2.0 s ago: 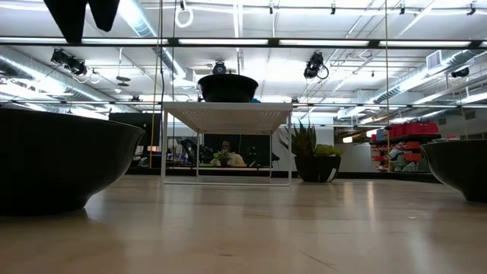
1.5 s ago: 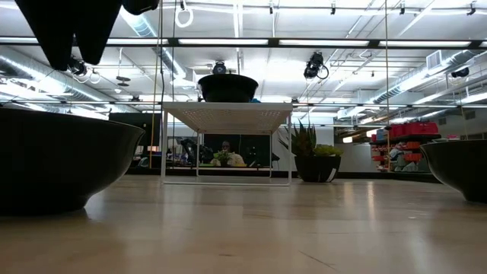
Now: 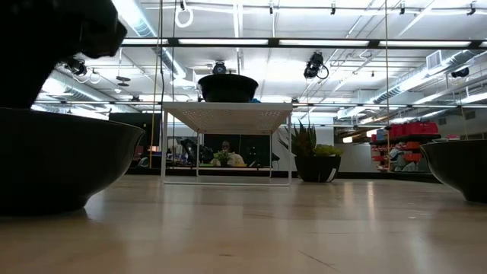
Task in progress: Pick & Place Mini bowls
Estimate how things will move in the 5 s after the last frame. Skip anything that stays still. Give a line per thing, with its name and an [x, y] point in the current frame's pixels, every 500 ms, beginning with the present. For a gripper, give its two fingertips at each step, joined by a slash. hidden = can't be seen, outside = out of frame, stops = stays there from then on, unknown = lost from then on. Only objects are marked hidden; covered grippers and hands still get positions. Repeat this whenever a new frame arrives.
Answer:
small black bowl: [34, 160] [34, 160] [57, 153] [104, 23] [145, 2] [172, 19] [196, 32] [220, 44] [229, 60] [228, 77] [229, 84]
robot's left gripper: outside/[11, 127] outside/[8, 171] [47, 135]/[49, 134] [82, 49]/[83, 48] [113, 17]/[114, 16] [146, 38]/[146, 38] [178, 45]/[179, 44] [207, 55]/[208, 55] [206, 68]/[207, 68] [206, 83]/[207, 82] [203, 85]/[209, 82]

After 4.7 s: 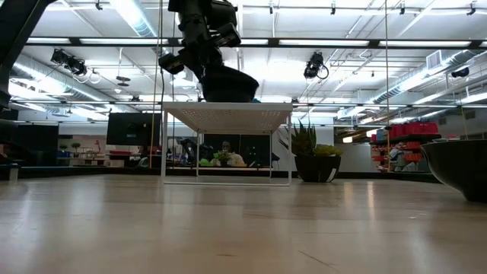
robot's left gripper: [204, 84]/[208, 82] [201, 85]/[210, 80] [199, 69]/[213, 59] [199, 25]/[202, 12] [172, 34]/[168, 19] [145, 76]/[138, 65] [139, 91]/[132, 80] [136, 79]/[128, 68] [137, 79]/[130, 68] [137, 76]/[130, 65] [137, 75]/[130, 64]
robot's right gripper: outside outside outside outside outside outside outside outside outside outside/[286, 15] [322, 30]/[329, 43]

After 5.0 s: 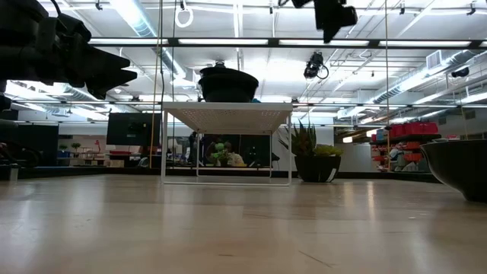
small black bowl: [482, 170] [482, 170] [482, 170] [482, 170] [483, 170] [484, 143] [457, 63] [363, 4] [344, 16] [301, 31] [270, 37]
robot's right gripper: [322, 30]/[329, 43] [397, 80]/[400, 85] [442, 107]/[452, 109] [464, 132]/[474, 137] outside outside outside [394, 17]/[395, 17] [377, 29]/[377, 29] [336, 49]/[337, 49] [291, 46]/[292, 47]

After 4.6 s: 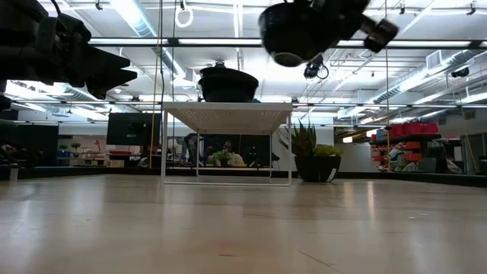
small black bowl: [291, 34] [264, 38] [240, 45] [233, 61] [229, 71] [233, 74] [236, 76] [235, 78] [234, 80] stops
robot's right gripper: [322, 50]/[323, 51] [288, 47]/[288, 47] [262, 52]/[263, 52] [260, 65]/[261, 65] [250, 83]/[251, 83] [245, 79]/[257, 86] [250, 76]/[264, 85] [245, 73]/[260, 84] [241, 72]/[258, 85] [245, 75]/[262, 88] [245, 75]/[259, 87]

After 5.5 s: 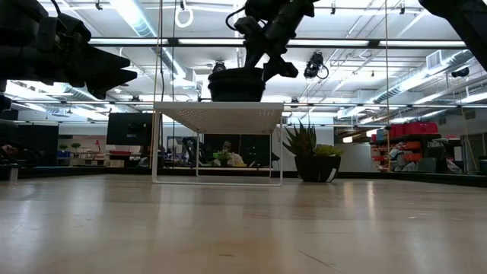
robot's right gripper: [246, 77]/[256, 87] [246, 76]/[255, 86] [244, 80]/[253, 86] [230, 57]/[238, 68] [224, 32]/[227, 49] [235, 40]/[237, 58] [237, 55]/[239, 72] [253, 44]/[255, 60] [304, 67]/[307, 76] [349, 99]/[354, 104] [361, 89]/[365, 95]

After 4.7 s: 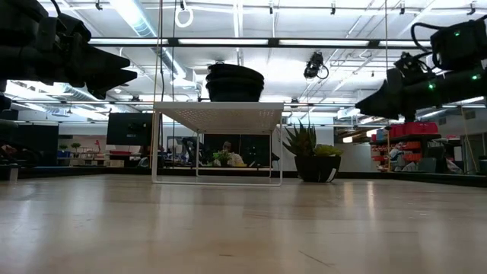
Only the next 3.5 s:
robot's right gripper: [355, 106]/[360, 111] [363, 80]/[367, 86] [372, 61]/[375, 68] [374, 55]/[377, 62] stops

